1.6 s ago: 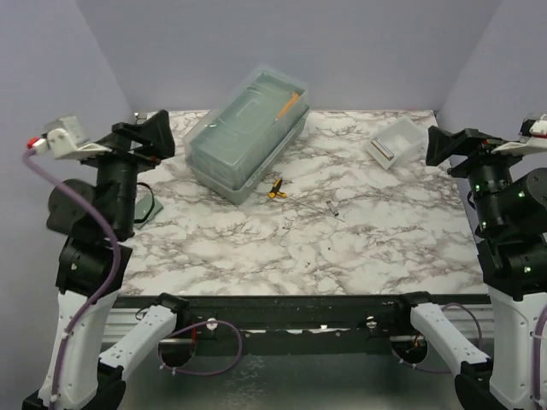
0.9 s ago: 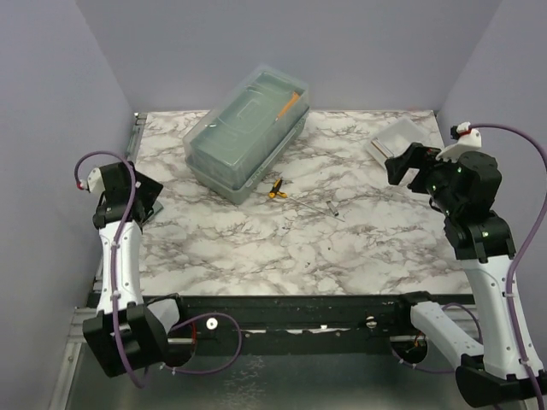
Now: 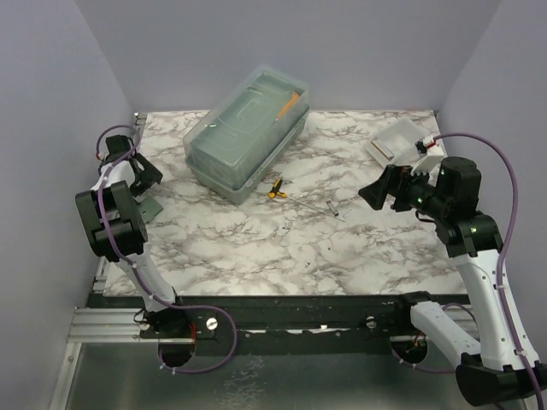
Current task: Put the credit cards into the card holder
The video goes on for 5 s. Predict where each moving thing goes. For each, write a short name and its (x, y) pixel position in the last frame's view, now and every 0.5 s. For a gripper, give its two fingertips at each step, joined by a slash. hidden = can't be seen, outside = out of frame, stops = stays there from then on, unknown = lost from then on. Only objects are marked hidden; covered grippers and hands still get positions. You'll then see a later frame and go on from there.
green card holder wallet: (146, 210) (168, 228) (190, 245) (195, 249) (195, 249) (197, 246) (207, 245) (240, 254) (265, 263) stops
robot's left gripper: (137, 202)/(156, 183) (153, 230)/(168, 207) (180, 234)/(197, 210) (185, 265)/(197, 241) (246, 267)/(260, 250) (185, 233)/(203, 209) (172, 248)/(182, 230) (231, 262)/(235, 255) (250, 262)/(255, 255) (261, 255)/(261, 255) (259, 266)/(259, 266)
robot's right gripper: (361, 190)/(386, 189) (352, 197)/(374, 197) (334, 216)/(355, 219) (314, 221)/(335, 222) (295, 231)/(319, 232) (297, 227)/(320, 230) (294, 227)/(316, 229) (289, 233)/(312, 235) (270, 258)/(287, 256) (265, 258)/(276, 256) (269, 262)/(276, 260)

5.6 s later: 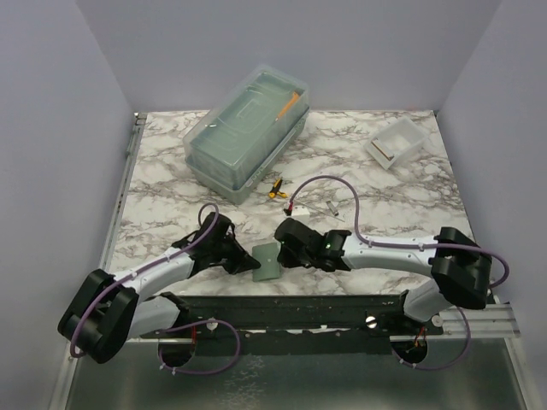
green card holder wallet: (266, 261) (261, 260) (260, 260) (256, 260) (254, 260) (254, 260) (254, 261) (257, 261) (258, 262) (255, 263) (253, 264)
robot's left gripper: (259, 264)/(259, 264) (252, 260)/(267, 246) (249, 258)/(262, 247) (245, 261)/(262, 249) (244, 261)/(262, 249) (242, 263)/(263, 250) (242, 265)/(262, 252) (241, 262)/(257, 252) (247, 257)/(253, 253) (235, 260)/(252, 249) (240, 255)/(254, 247)
robot's right gripper: (281, 257)/(282, 257) (272, 252)/(273, 252) (270, 251)/(271, 251) (270, 251)/(271, 251) (270, 251)/(271, 251) (269, 251)/(270, 251) (271, 252)/(272, 252) (281, 252)/(282, 252) (280, 253)/(281, 253) stops

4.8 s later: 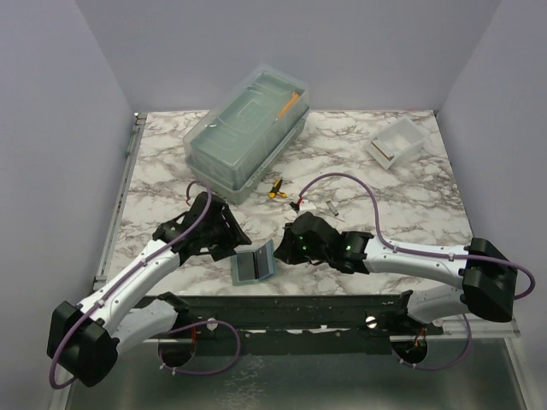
robot's left gripper: (236, 252)/(250, 242) (245, 261)/(261, 255) (249, 264)/(266, 258) (250, 263)/(268, 257) (248, 263)/(265, 258) (233, 265)/(250, 261) (256, 258)/(272, 253) (258, 260)/(272, 256) (259, 262)/(274, 257) stops

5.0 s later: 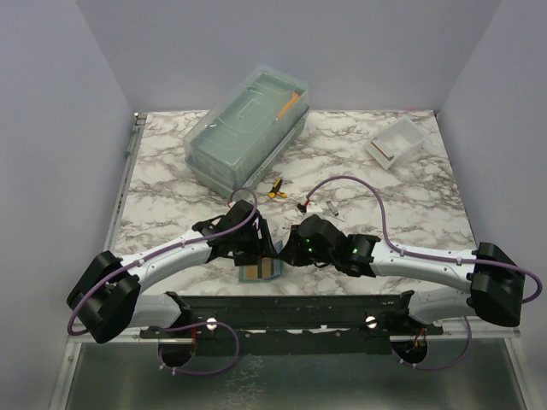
robot's left gripper: (258, 262)/(277, 256) (256, 264)/(276, 259) (257, 264)/(272, 259) (259, 263)/(268, 260) (269, 259)/(271, 258) (265, 264)/(267, 263) (265, 263)/(267, 263) (250, 244)/(258, 241) (237, 240)/(247, 236) (250, 228)/(262, 225) (254, 198)/(271, 198)
robot's right gripper: (281, 255)/(282, 255) (281, 255)/(282, 255) (294, 259)/(299, 259) (282, 255)/(299, 254) (282, 255)/(289, 256) (279, 259)/(286, 260) (276, 262)/(283, 264) (255, 260)/(262, 261) (262, 275)/(272, 275) (270, 268)/(281, 268) (301, 216)/(319, 219)

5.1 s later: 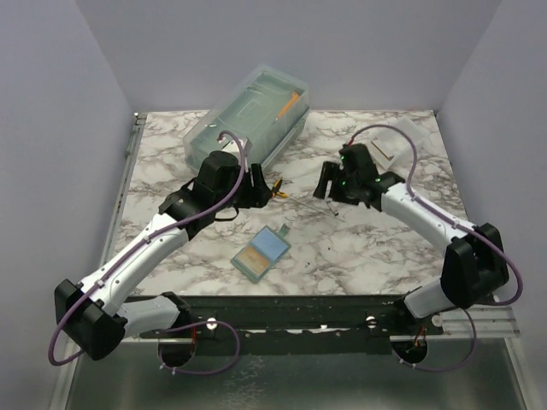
small white plastic tray: (397, 143) (397, 143) (397, 143) (397, 143) (397, 143) (396, 143) (394, 145) (389, 147) (384, 149) stops
gold credit card: (383, 149) hidden (383, 149) (383, 149) (383, 150) (382, 151) (381, 152) (375, 153) (370, 155) (366, 157) (366, 157)
robot's left gripper: (255, 193)/(271, 194) (256, 200)/(274, 206) (260, 206)/(278, 212) stops
robot's right gripper: (316, 194)/(337, 198) (380, 122)/(407, 122) (372, 140)/(393, 138) (371, 143)/(391, 140) (364, 151)/(382, 149) (365, 150)/(378, 148) (366, 149)/(376, 148) (366, 146)/(372, 146) (369, 146)/(369, 146) (370, 145)/(370, 145) (360, 147)/(373, 146)

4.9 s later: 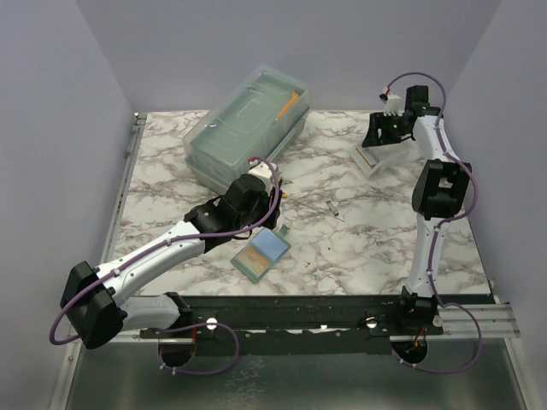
gold credit card: (366, 157) (365, 157) (363, 159) (362, 159) (365, 154) (372, 149) (377, 145) (375, 147) (369, 154) (336, 165) (297, 198)
robot's left gripper: (260, 206)/(278, 213) (260, 206)/(279, 213) (261, 206)/(279, 213) (261, 206)/(279, 213) (261, 206)/(280, 213) (261, 207)/(280, 214) (261, 207)/(280, 214) (261, 207)/(280, 214) (261, 207)/(280, 214) (259, 207)/(279, 213) (234, 240)/(251, 232)
robot's right gripper: (362, 146)/(375, 145) (355, 151)/(366, 151) (356, 153)/(360, 153) (357, 153)/(358, 153) (361, 147)/(361, 147) (370, 143)/(370, 143) (378, 133)/(378, 133) (374, 141)/(374, 141) (372, 144)/(372, 144) (382, 110)/(382, 110) (293, 188)/(293, 188)

